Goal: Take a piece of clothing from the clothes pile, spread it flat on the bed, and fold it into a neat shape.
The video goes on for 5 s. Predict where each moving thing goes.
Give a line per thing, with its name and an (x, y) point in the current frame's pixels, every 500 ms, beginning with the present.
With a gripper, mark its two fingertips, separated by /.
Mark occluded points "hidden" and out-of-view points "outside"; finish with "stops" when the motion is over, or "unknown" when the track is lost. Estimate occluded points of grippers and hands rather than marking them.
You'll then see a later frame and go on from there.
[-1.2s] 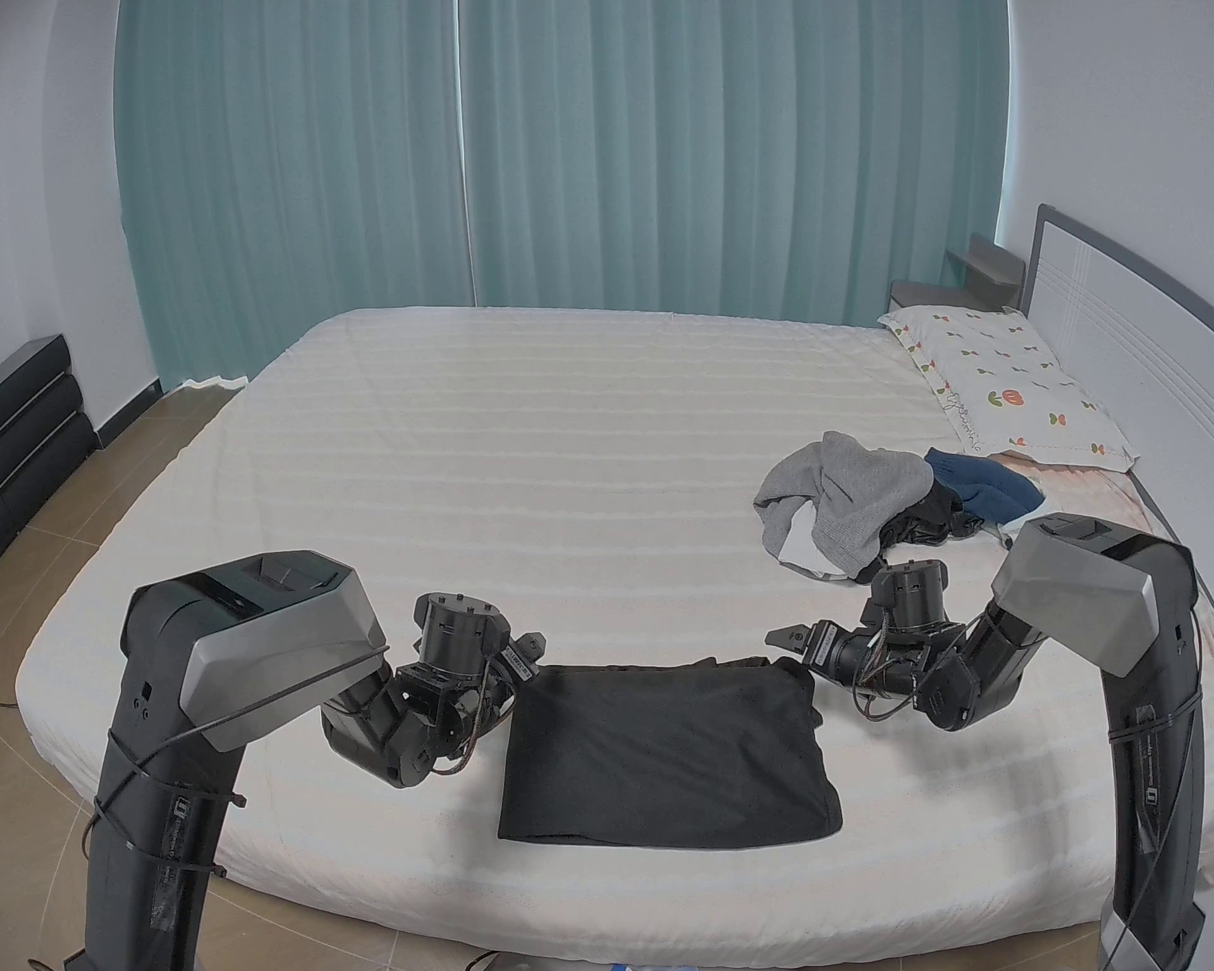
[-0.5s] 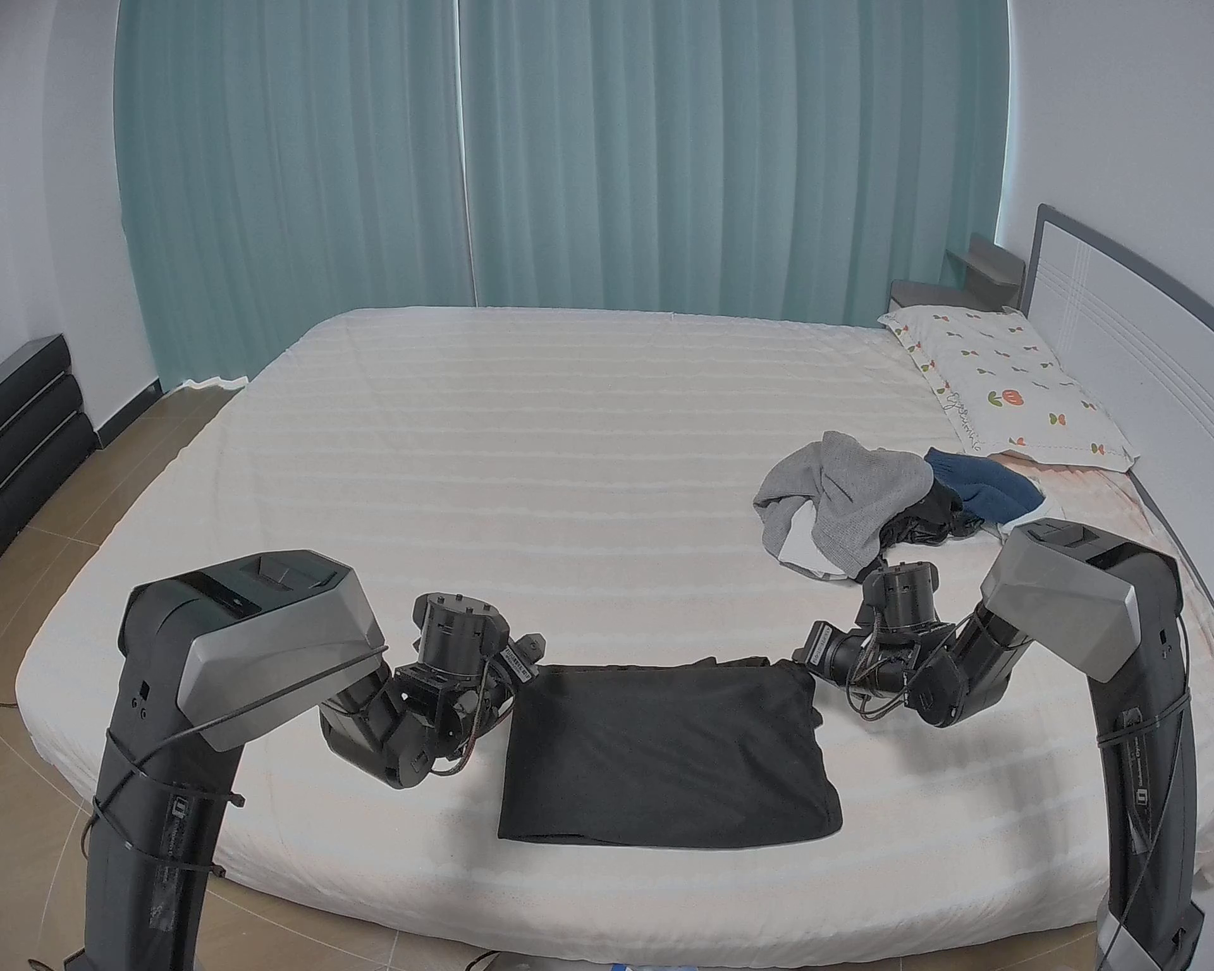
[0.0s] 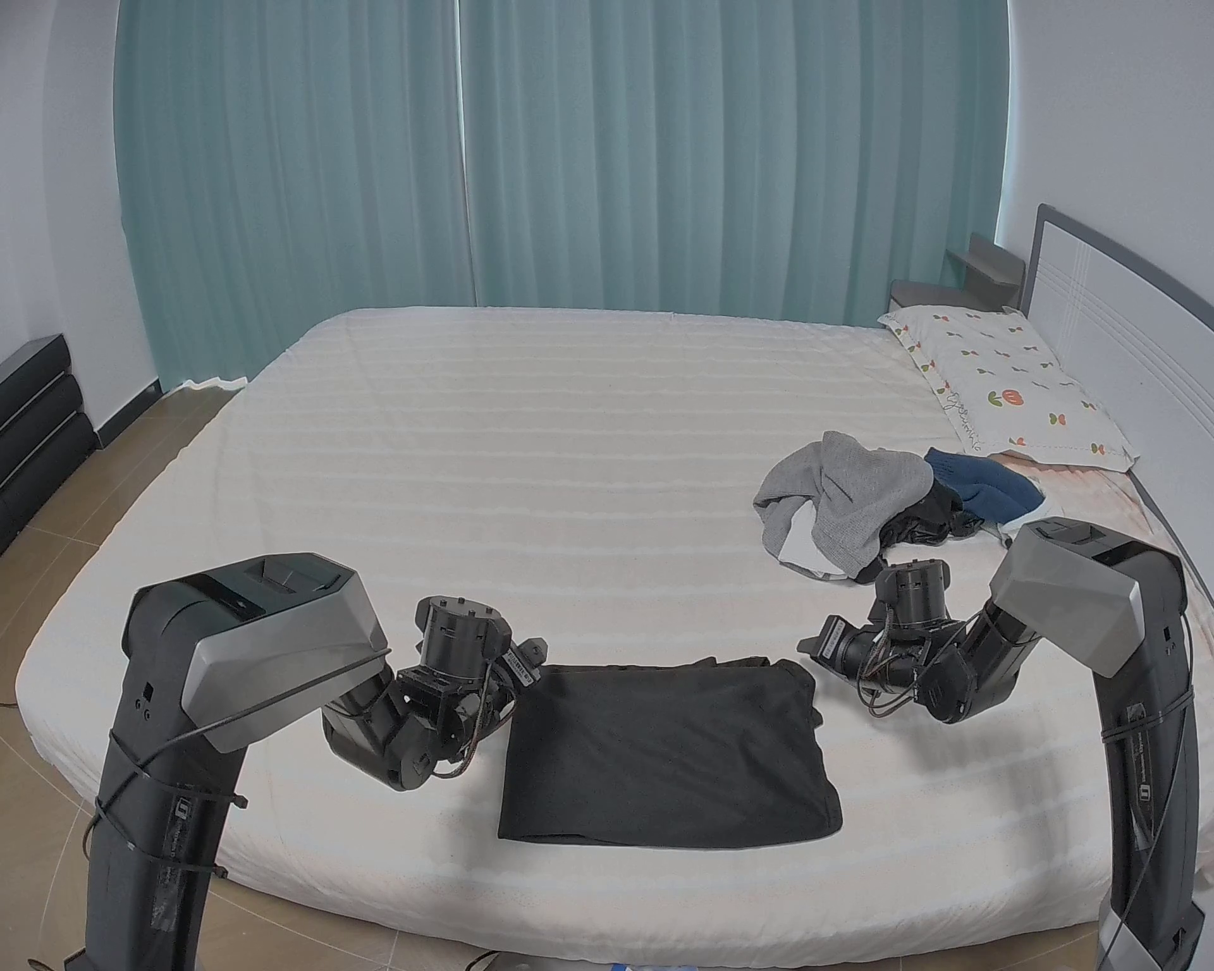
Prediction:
robot's left gripper: (475, 690)/(539, 646) (491, 716)/(558, 681) (488, 724)/(561, 703) (497, 730)/(571, 714) (520, 734)/(547, 729) (528, 734)/(532, 733) (526, 735)/(531, 734) (524, 737)/(528, 736) stops
robot's right gripper: (805, 636)/(820, 647) (813, 609)/(853, 658) stops

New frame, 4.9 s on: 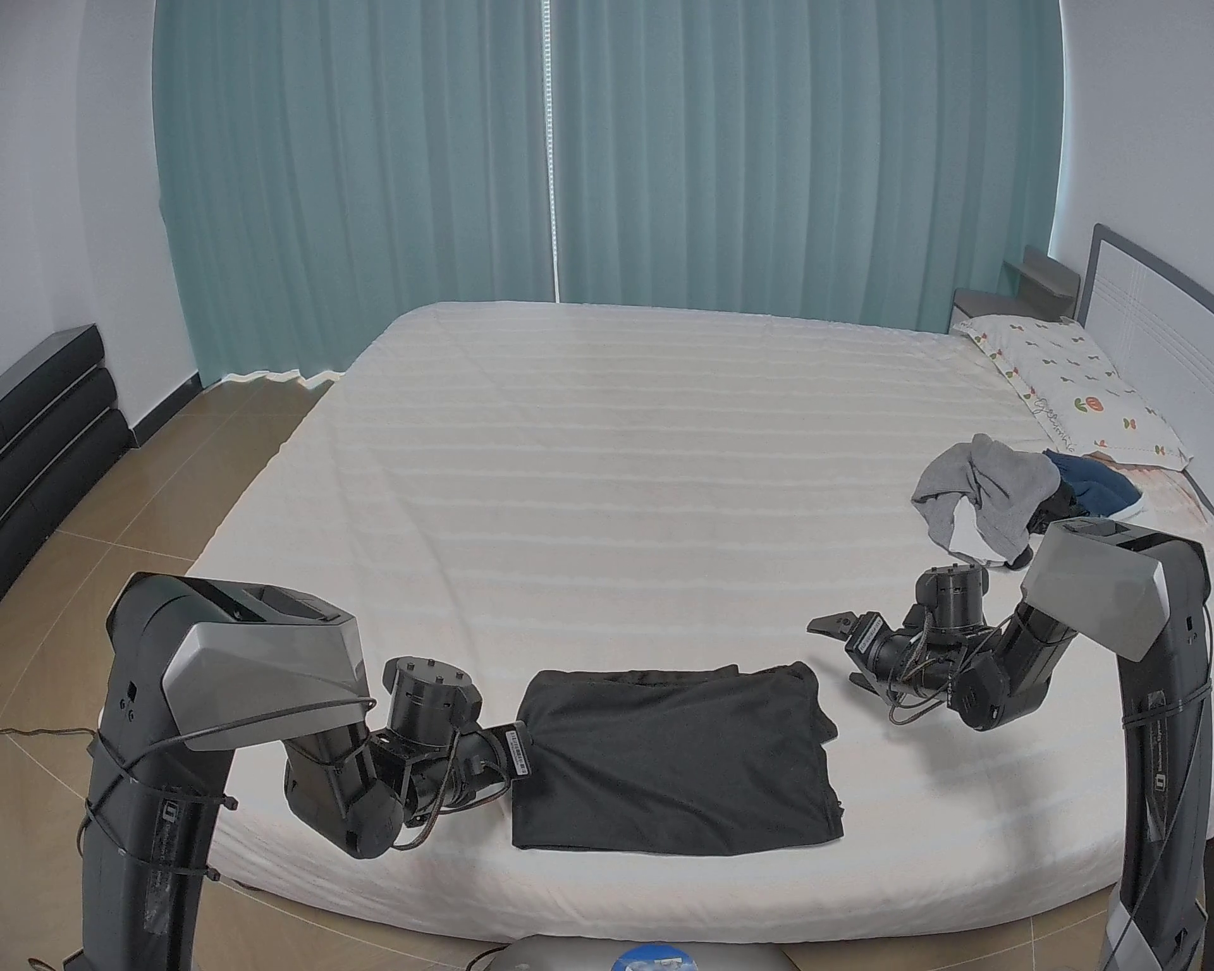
robot's left gripper: (518, 737)/(522, 736) (516, 737)/(521, 736) (521, 743)/(525, 742) (493, 755)/(564, 743) (472, 714)/(546, 687) (404, 636)/(483, 606) (259, 558)/(351, 528) (76, 569)/(168, 543) outside/(46, 679) outside outside/(24, 760)
robot's right gripper: (814, 618)/(853, 667) (814, 618)/(854, 667) (814, 618)/(853, 667) (814, 618)/(854, 667) (807, 619)/(850, 665) (856, 608)/(915, 640) (1004, 552)/(1067, 560) (1100, 712)/(1159, 678) (1141, 788)/(1204, 735) (1172, 805)/outside (1156, 800)/outside

